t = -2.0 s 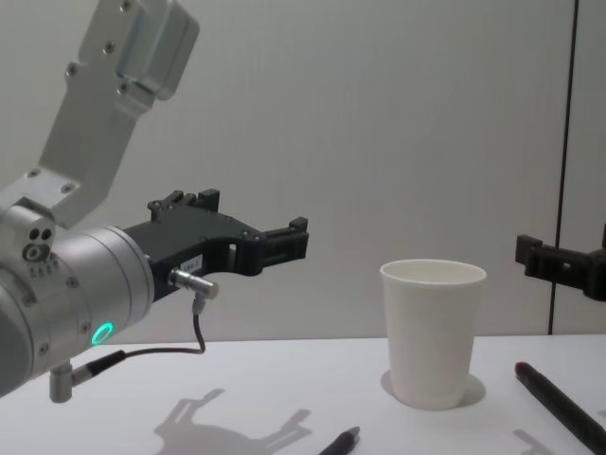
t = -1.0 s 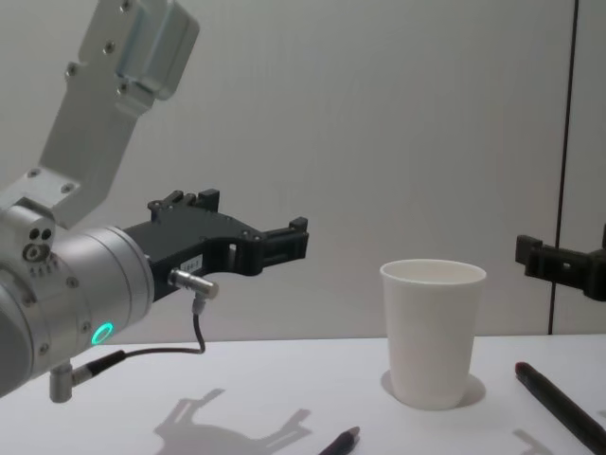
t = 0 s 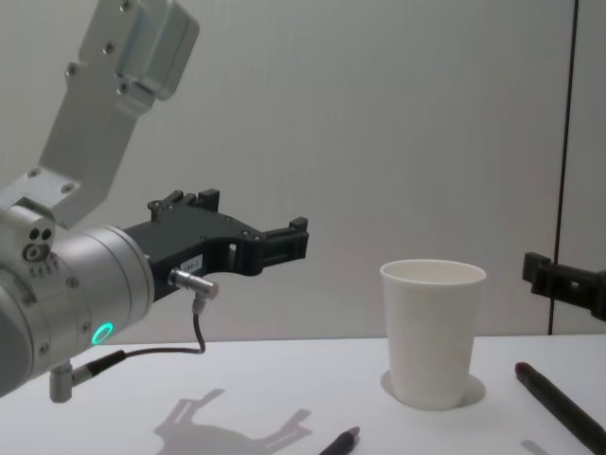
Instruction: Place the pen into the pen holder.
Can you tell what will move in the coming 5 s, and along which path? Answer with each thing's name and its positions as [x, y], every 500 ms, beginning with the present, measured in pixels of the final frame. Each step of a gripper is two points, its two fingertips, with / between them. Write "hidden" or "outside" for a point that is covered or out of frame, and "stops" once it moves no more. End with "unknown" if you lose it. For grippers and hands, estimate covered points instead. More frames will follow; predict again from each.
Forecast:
right gripper: [529, 265]/[604, 254] [550, 271]/[604, 262] [541, 292]/[604, 283] [523, 333]/[604, 323] [520, 365]/[604, 355] [510, 390]/[604, 381] [507, 401]/[600, 394] [511, 405]/[591, 398] [519, 402]/[579, 394] [527, 398]/[568, 390] [533, 395]/[560, 386]

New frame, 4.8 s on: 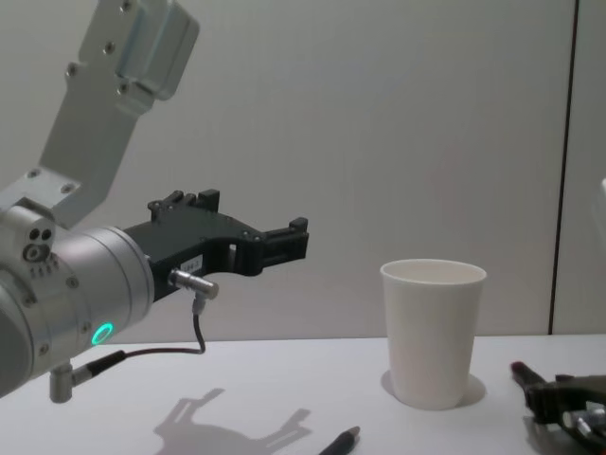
black marker with red ends: [562, 410] [561, 408] [558, 396] [545, 335] [524, 263] [500, 199] [475, 136] [442, 141] [412, 166] [406, 196] [420, 259]
right gripper: [532, 396]/[561, 387] [534, 394]/[559, 384] [533, 380]/[555, 370] [520, 318]/[542, 307] [502, 245]/[523, 235] [481, 179]/[502, 170] [460, 114]/[480, 105] [428, 119]/[447, 111] [398, 145]/[418, 137] [391, 177]/[411, 170] [382, 193]/[413, 183]

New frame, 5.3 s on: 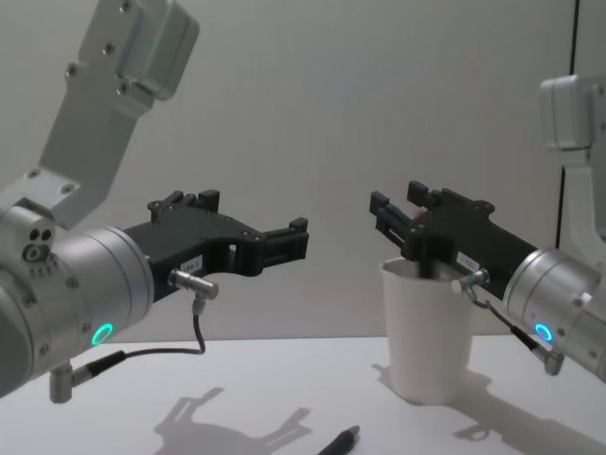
black marker with red ends: [429, 297] [439, 307] stops
left gripper: [212, 197]/[301, 226] [212, 197]/[301, 226] [212, 197]/[301, 226] [212, 197]/[301, 226] [212, 197]/[301, 226] [212, 197]/[301, 226] [212, 197]/[301, 226] [213, 198]/[302, 227] [209, 223]/[300, 252] [202, 263]/[294, 292] [194, 303]/[288, 333]
right gripper: [376, 202]/[415, 191] [363, 209]/[427, 191] [379, 191]/[448, 174] [414, 182]/[486, 172] [447, 198]/[523, 188] [486, 221]/[567, 211] [512, 241]/[597, 229] [521, 247]/[604, 235] stops

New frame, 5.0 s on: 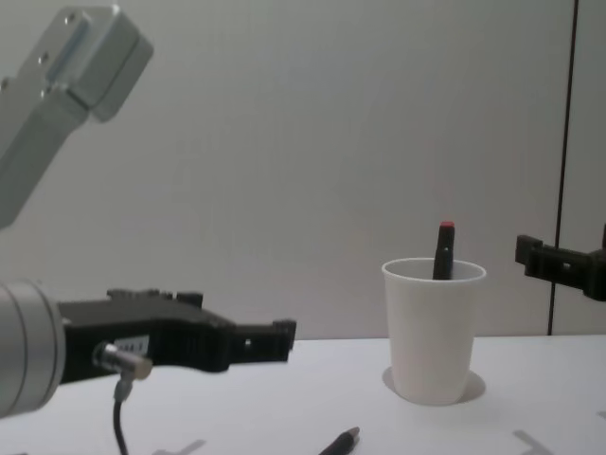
left gripper: [194, 303]/[288, 333] [195, 372]/[292, 405] [197, 413]/[296, 447] [204, 422]/[304, 453] [220, 417]/[320, 453] [236, 412]/[336, 453] [250, 420]/[349, 453] [249, 433]/[347, 453] [243, 443]/[340, 453] [245, 445]/[341, 453] [242, 449]/[337, 453]

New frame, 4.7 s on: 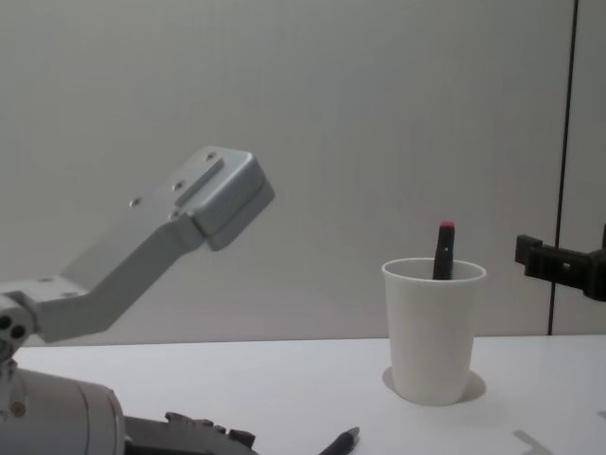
black and silver ballpoint pen: [299, 453] [299, 453] [299, 453] [299, 453] [299, 453] [299, 453] [298, 453] [294, 453] [275, 409] [258, 351] [278, 324]
left gripper: [246, 445]/[343, 453] [239, 452]/[333, 453] [241, 453]/[329, 453] [243, 453]/[324, 453] [245, 453]/[319, 453] [256, 453]/[306, 453] [267, 453]/[292, 453] [269, 453]/[285, 453] [254, 411]/[272, 416] [238, 355]/[260, 363] [257, 328]/[280, 336]

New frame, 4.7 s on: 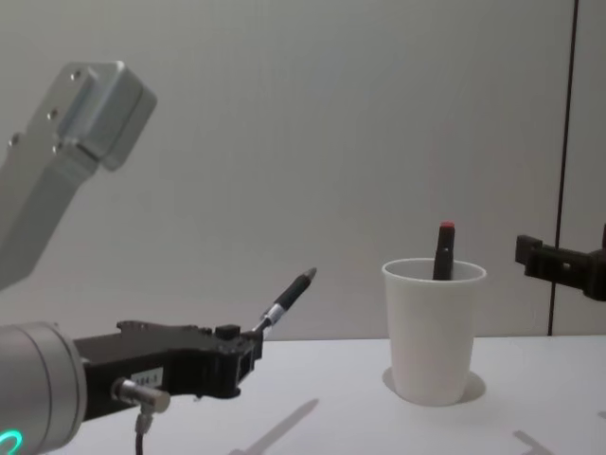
black and silver ballpoint pen: [255, 333] [294, 317] [333, 302] [364, 290] [381, 284] [395, 276] [403, 272] stops
left gripper: [234, 337]/[257, 345] [272, 321]/[295, 330] [311, 305]/[333, 315] [342, 293]/[364, 304] [359, 287]/[382, 298] [371, 281]/[394, 293] [379, 278]/[402, 289] stops
right gripper: [522, 247]/[604, 235] [522, 247]/[604, 235] [522, 247]/[604, 235] [522, 247]/[604, 235] [522, 247]/[604, 235] [522, 247]/[604, 235] [521, 235]/[604, 230] [519, 205]/[604, 219] [517, 186]/[596, 218] [513, 176]/[579, 226] [488, 173]/[544, 244]

